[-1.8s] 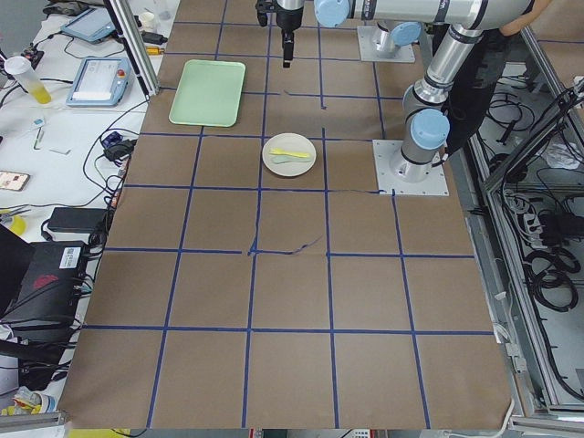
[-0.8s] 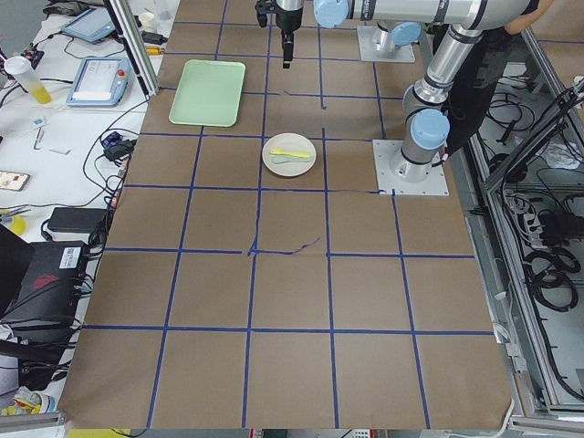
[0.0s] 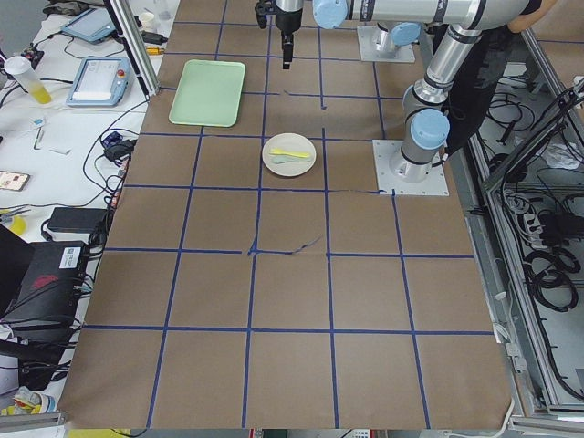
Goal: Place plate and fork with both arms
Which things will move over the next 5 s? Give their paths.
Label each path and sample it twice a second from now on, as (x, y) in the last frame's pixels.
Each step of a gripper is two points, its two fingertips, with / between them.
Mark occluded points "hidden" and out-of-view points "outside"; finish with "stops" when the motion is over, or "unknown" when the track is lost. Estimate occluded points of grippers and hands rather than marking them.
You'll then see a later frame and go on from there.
white round plate: (288, 154) (288, 154) (288, 154) (288, 154) (288, 154) (285, 154) (282, 153) (279, 152) (261, 138) (242, 122) (214, 105)
yellow plastic fork: (289, 153) (289, 153) (289, 153) (289, 153) (289, 153) (287, 153) (283, 153) (280, 152) (264, 137) (245, 121) hidden
pale green spoon: (290, 160) (290, 160) (290, 160) (290, 160) (290, 160) (287, 159) (284, 159) (281, 158) (264, 143) (245, 126) hidden
robot's left gripper: (286, 70)/(285, 52) (286, 70)/(285, 52) (286, 73)/(285, 55) (283, 110)/(284, 92) (287, 167)/(288, 147) (290, 184)/(290, 168) (291, 180)/(291, 177) (284, 176)/(284, 175) (264, 161)/(264, 160) (244, 144)/(244, 143) (217, 125)/(217, 124)

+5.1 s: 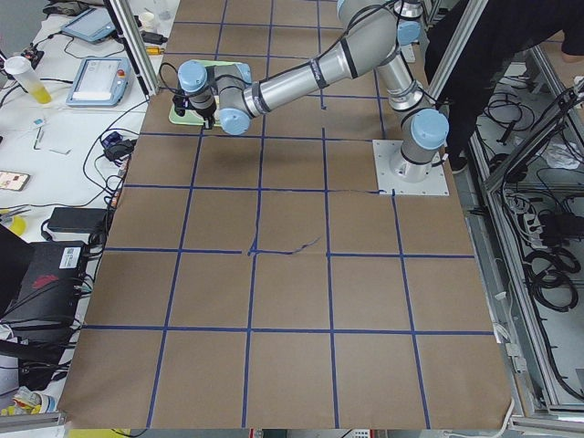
white round plate: (211, 103) hidden hidden hidden hidden hidden (210, 89) stops
robot's left gripper: (214, 123)/(214, 122) (204, 108)/(204, 107) (208, 104)/(208, 103) (208, 105)/(208, 104) (206, 106)/(207, 90) (215, 110)/(216, 89) (240, 99)/(242, 78) (268, 72)/(270, 52) (278, 71)/(277, 53) stops
robot's right gripper: outside outside outside outside outside outside outside outside outside (273, 9)/outside (241, 44)/(241, 30)

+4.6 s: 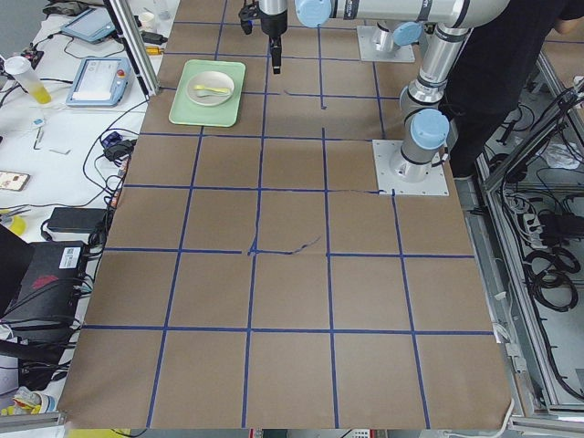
yellow plastic fork: (212, 89) (212, 89) (212, 89) (212, 89) (212, 89) (212, 89) (212, 88) (212, 86) (213, 86) (214, 77) (216, 67)
robot's right gripper: (266, 18)/(267, 4) (232, 54)/(232, 40) (214, 75)/(216, 62) (208, 83)/(213, 73) (209, 86)/(213, 78) (211, 90)/(216, 83) (215, 92)/(218, 86) (215, 91)/(217, 86) (216, 89)/(217, 87) (216, 83)/(217, 80) (220, 70)/(220, 67)

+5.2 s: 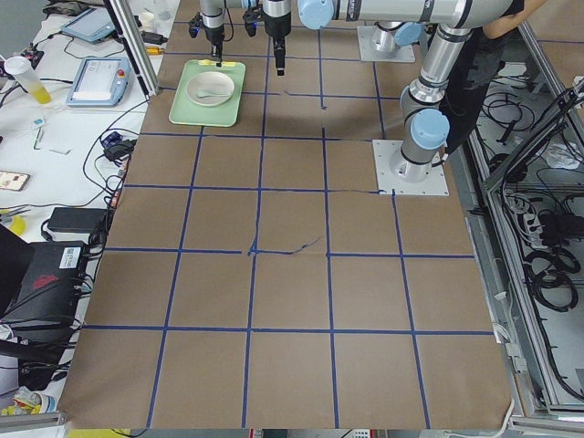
robot's left gripper: (281, 76)/(280, 58) (281, 77)/(280, 59) (281, 77)/(280, 59) (281, 77)/(280, 59) (281, 75)/(279, 57) (281, 75)/(280, 58) (281, 76)/(280, 58) (280, 71)/(280, 53) (282, 63)/(284, 45) stops
robot's right gripper: (220, 67)/(221, 64) (222, 71)/(222, 68) (226, 73)/(226, 71) (227, 65)/(228, 55) (257, 34)/(258, 21) (287, 23)/(288, 10) outside outside stops

